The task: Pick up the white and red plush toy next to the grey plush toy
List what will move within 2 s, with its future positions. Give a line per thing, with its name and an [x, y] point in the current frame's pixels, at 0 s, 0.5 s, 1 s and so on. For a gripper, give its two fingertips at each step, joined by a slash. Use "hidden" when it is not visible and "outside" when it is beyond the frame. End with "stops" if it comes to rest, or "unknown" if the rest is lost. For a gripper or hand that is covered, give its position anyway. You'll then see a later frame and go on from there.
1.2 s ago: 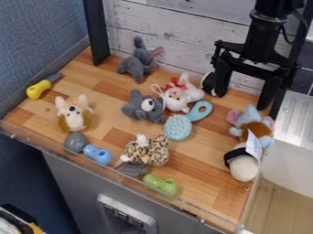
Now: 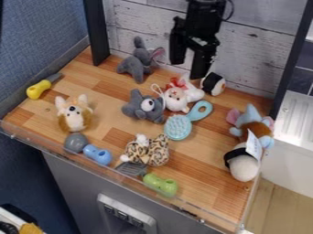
grey plush toy with white snout: [144, 107] [144, 107] [144, 107] [144, 103] [144, 101]
black robot gripper: [176, 64]/[197, 78] [162, 81]/[189, 93] [164, 91]/[188, 106] [167, 91]/[186, 104] [169, 90]/[185, 103]

